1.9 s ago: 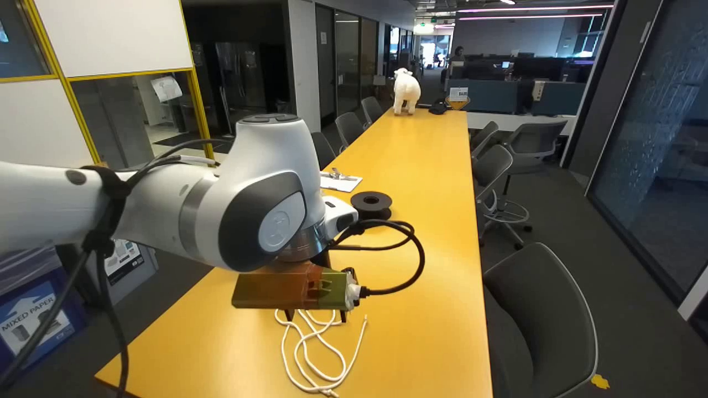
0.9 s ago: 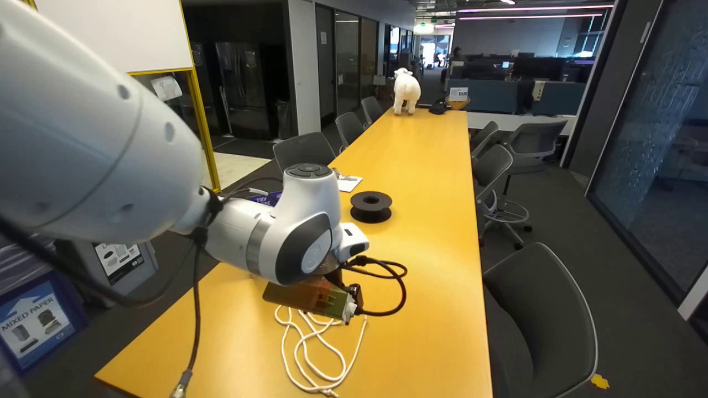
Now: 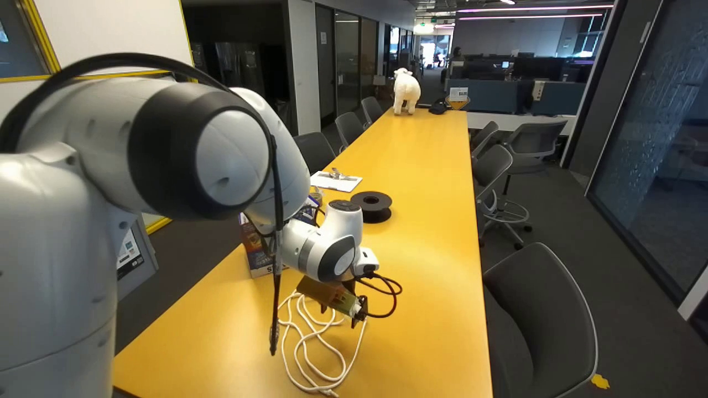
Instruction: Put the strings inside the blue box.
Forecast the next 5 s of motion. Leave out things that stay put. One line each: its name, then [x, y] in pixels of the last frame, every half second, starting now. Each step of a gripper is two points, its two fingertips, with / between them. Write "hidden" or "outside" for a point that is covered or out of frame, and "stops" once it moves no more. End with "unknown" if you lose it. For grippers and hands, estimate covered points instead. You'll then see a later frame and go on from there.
white string: [312, 338] [312, 338] [312, 338] [312, 338] [312, 338] [312, 338] [312, 338] [312, 337] [313, 330] [314, 309] [314, 273]
white string: [322, 343] [322, 343] [322, 343] [322, 343] [322, 343] [322, 343] [322, 343] [322, 343] [323, 337] [326, 328] [330, 323]
gripper: [353, 325]/[325, 312] [349, 333]/[322, 320] [344, 335]/[318, 323] [344, 337]/[317, 325] [344, 338]/[317, 325] [342, 338]/[319, 328] [336, 334]/[329, 331] [334, 332]/[333, 332] [340, 311]/[339, 310] [341, 253]/[340, 253] [334, 182]/[333, 181]

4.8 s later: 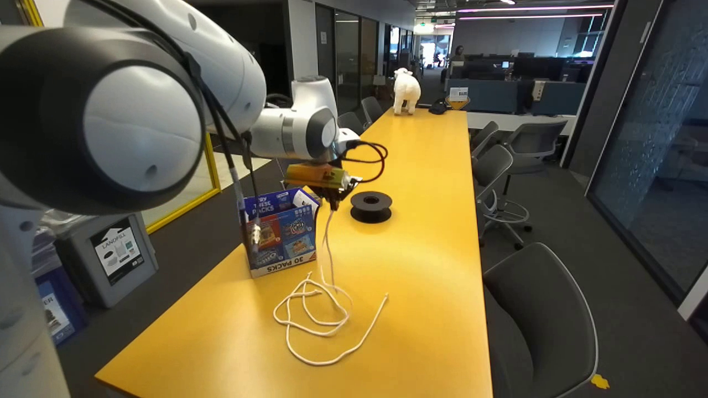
white string: [314, 286] [313, 253] [308, 236] [303, 239] [302, 248] [303, 255] [304, 260] stops
gripper: [337, 209]/[336, 209] [329, 148]/[328, 148] [310, 118]/[309, 117] [292, 134]/[291, 134] [281, 159]/[280, 158] [280, 183]/[277, 182] [293, 185]/[278, 180] [309, 185]/[287, 179] [323, 199]/[297, 196] [327, 243]/[302, 238] [316, 291]/[293, 280]

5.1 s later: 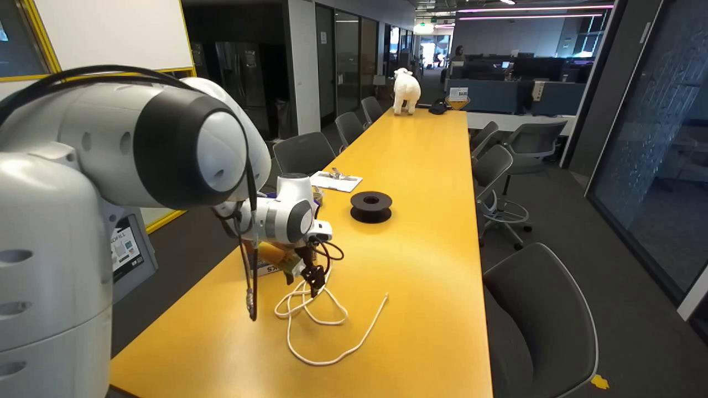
white string: [304, 264] [304, 264] [304, 264] [304, 264] [304, 264] [304, 264] [305, 265] [307, 258] [310, 242] [312, 216] [299, 186]
gripper: [314, 295]/[292, 284] [300, 316]/[280, 299] [301, 322]/[284, 304] [309, 323]/[293, 304] [309, 324]/[293, 306] [309, 324]/[294, 306] [304, 318]/[297, 310] [302, 314]/[301, 313] [314, 273]/[313, 272] [314, 200]/[314, 199] [299, 144]/[298, 143]

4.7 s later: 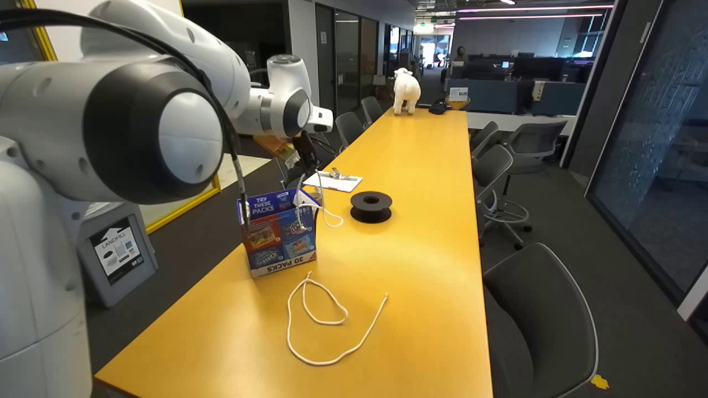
white string: [312, 205] [292, 177] [282, 182] [282, 195] [285, 208] hidden hidden hidden hidden hidden hidden
gripper: [310, 177]/[309, 176] [292, 134]/[291, 133] [276, 141]/[275, 140] [280, 165]/[279, 164] [288, 178]/[279, 174] [296, 182]/[278, 175] [302, 193]/[281, 188] [319, 231]/[295, 229] [337, 262]/[310, 263] [333, 279]/[306, 283] [330, 283]/[304, 288]

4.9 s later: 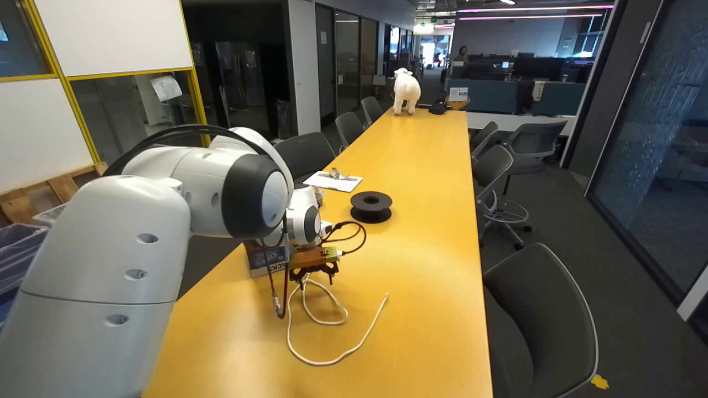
gripper: [330, 283]/[304, 288] [332, 285]/[306, 291] [331, 286]/[305, 293] [329, 281]/[303, 287] [325, 280]/[300, 286] [318, 279]/[293, 284] [317, 283]/[291, 288] [315, 280]/[290, 285] [315, 280]/[290, 285] [314, 281]/[292, 286] [305, 286]/[298, 288]

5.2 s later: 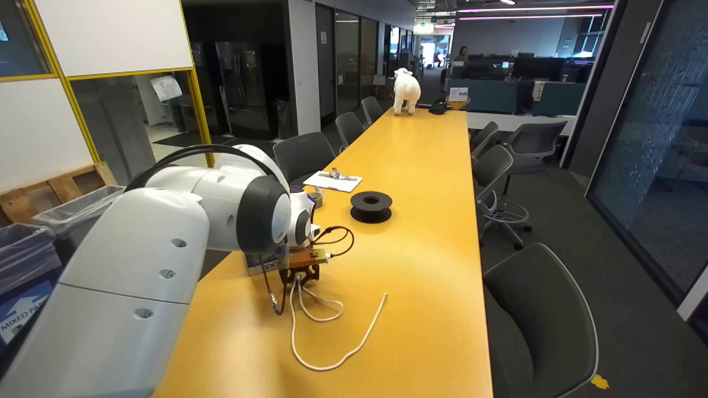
white string: [330, 322] [332, 322] [325, 295] [315, 263] [306, 230] [297, 224] [289, 222] [286, 232] [284, 237] [284, 242] [285, 244]
gripper: [302, 289]/[300, 289] [313, 286]/[311, 287] [327, 254]/[325, 254] [318, 205]/[316, 205] [292, 169]/[290, 169] [278, 155]/[276, 155] [275, 160]/[274, 160] [276, 179]/[274, 179] [285, 187]/[276, 187] [298, 190]/[276, 190] [305, 215]/[280, 213]

